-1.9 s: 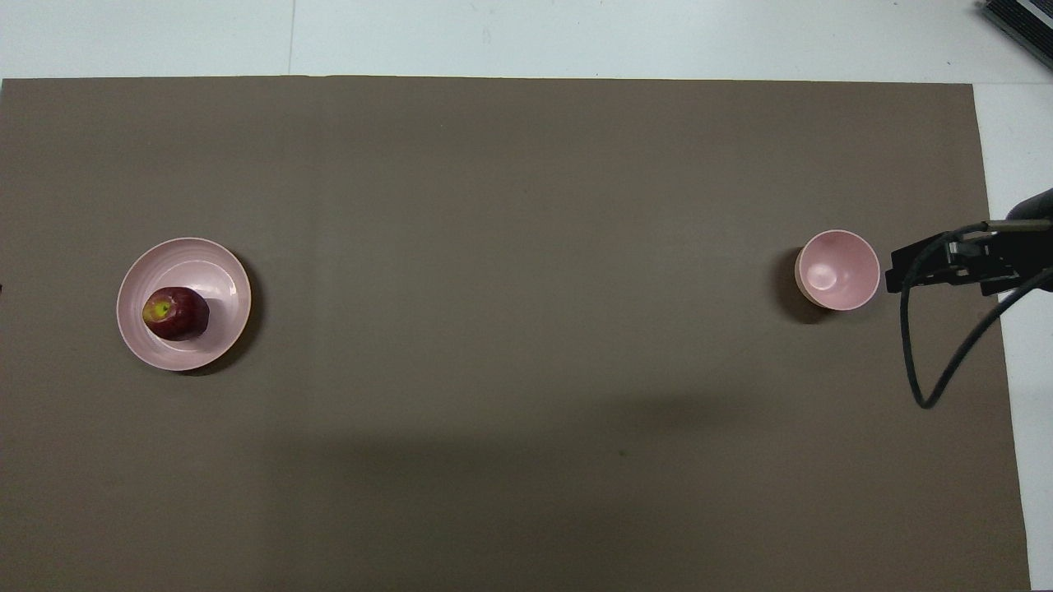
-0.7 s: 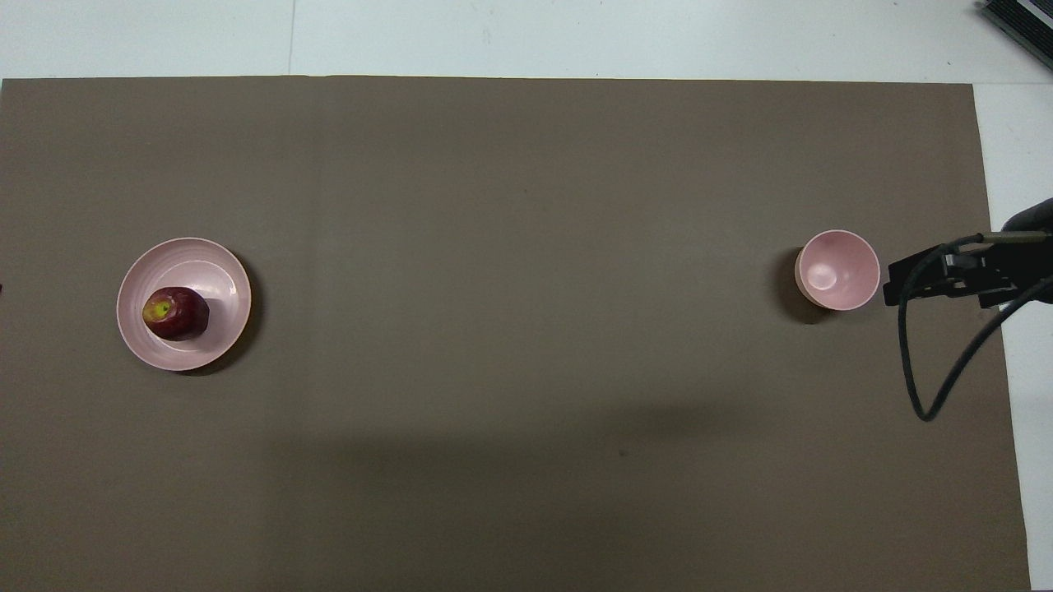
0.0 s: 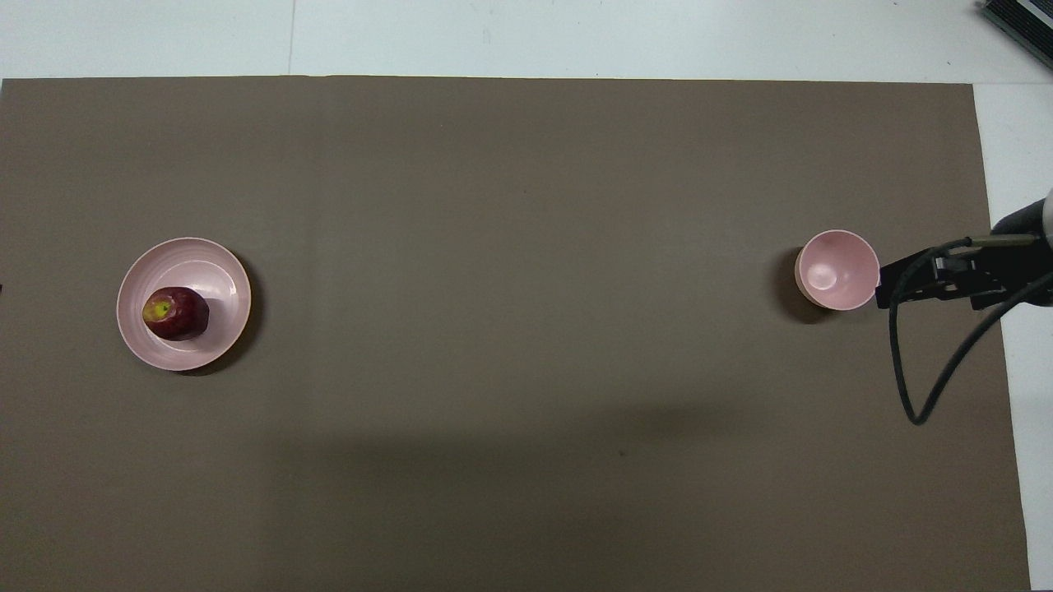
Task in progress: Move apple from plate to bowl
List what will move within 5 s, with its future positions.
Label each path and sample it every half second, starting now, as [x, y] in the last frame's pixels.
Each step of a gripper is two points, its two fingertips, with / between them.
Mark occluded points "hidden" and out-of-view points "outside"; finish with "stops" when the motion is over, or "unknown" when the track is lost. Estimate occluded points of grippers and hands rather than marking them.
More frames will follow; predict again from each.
robot's left gripper: outside outside outside outside outside outside outside outside outside [14, 300]/outside [81, 287]/outside
robot's right gripper: [972, 300]/[883, 299] [974, 303]/[884, 301] [972, 305]/[883, 303] [984, 306]/[895, 302] [982, 305]/[892, 302] [980, 306]/[891, 303] [979, 310]/[890, 307] [979, 313]/[890, 310] [979, 315]/[890, 312] [964, 315]/[876, 313] [864, 342]/[786, 317]

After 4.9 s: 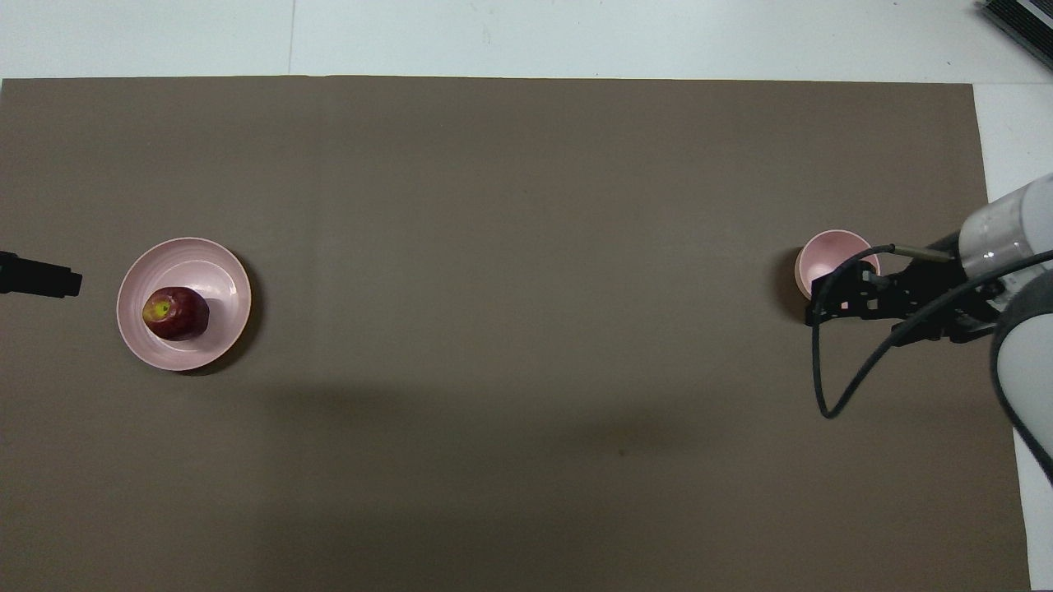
dark red apple: [174, 312] [174, 312] [174, 312] [174, 312] [174, 312] [210, 315] [252, 317] [341, 312] [396, 317] [406, 311] [407, 301]
robot's left gripper: [70, 283]/outside [125, 302]/[51, 288] [174, 310]/[109, 298] [196, 309]/[135, 298] [195, 313]/[147, 303] [187, 305]/[138, 293] [249, 315]/[205, 309] [345, 301]/[311, 309] [405, 306]/[374, 318] [413, 303]/[381, 314] [412, 289]/[379, 301]
robot's right gripper: [888, 337]/[808, 317] [781, 359]/[714, 314] [725, 365]/[666, 305] [673, 377]/[625, 308] [601, 368]/[569, 291] [559, 367]/[532, 288] [543, 357]/[522, 275] [518, 326]/[513, 248] [451, 324]/[451, 253] [440, 328]/[433, 255] [435, 351]/[423, 276]

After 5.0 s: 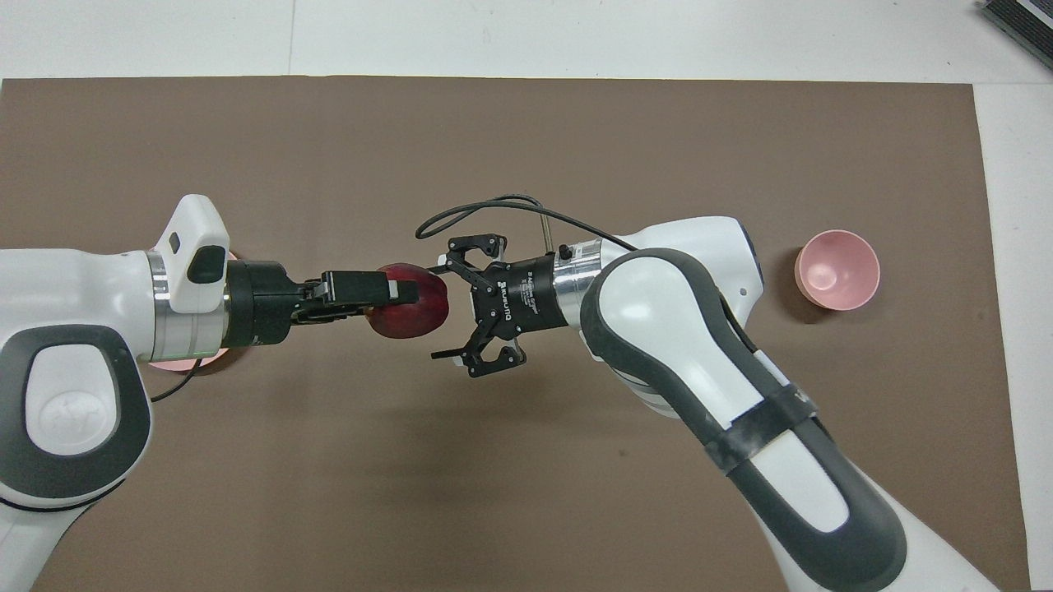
dark red apple: [406, 301] [416, 309] [424, 311] [427, 309] [492, 276] [594, 253] [675, 254] [756, 230] [828, 222] [841, 265] [853, 281]
robot's left gripper: [411, 289]/[379, 301] [422, 298]/[389, 310] [431, 299]/[397, 312] [431, 296]/[395, 312] [386, 295]/[326, 302] [252, 270]/[170, 263] [76, 277]/outside [73, 259]/outside [61, 258]/outside [63, 259]/outside [54, 260]/outside
robot's right gripper: [435, 351]/[424, 276] [429, 347]/[421, 271] [420, 347]/[413, 277] [419, 342]/[413, 276] [484, 308]/[477, 246] [597, 279]/[582, 225] [688, 268]/[656, 229] [777, 230]/[732, 211] [848, 215]/[797, 206] [860, 261]/[811, 252] [875, 277]/[825, 268]

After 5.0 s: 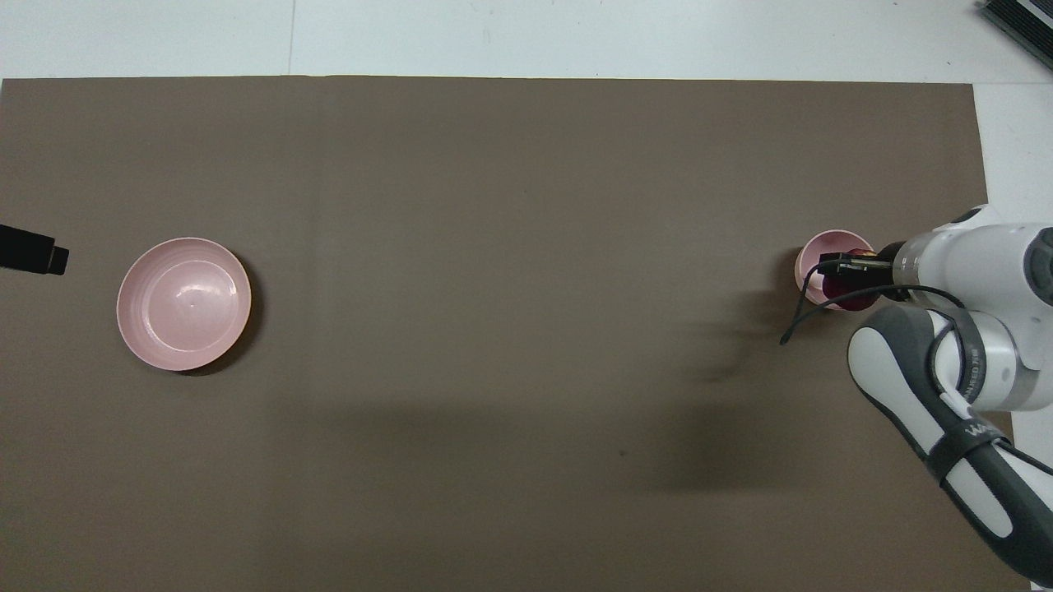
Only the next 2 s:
dark red apple: [854, 281] [842, 275] [833, 267] stops
robot's left gripper: [55, 260]/outside [29, 262]/outside stops
robot's right gripper: [875, 276]/[825, 268] [868, 275]/[811, 267] [902, 257]/[838, 253] [955, 259]/[878, 256] [999, 312]/[910, 308]

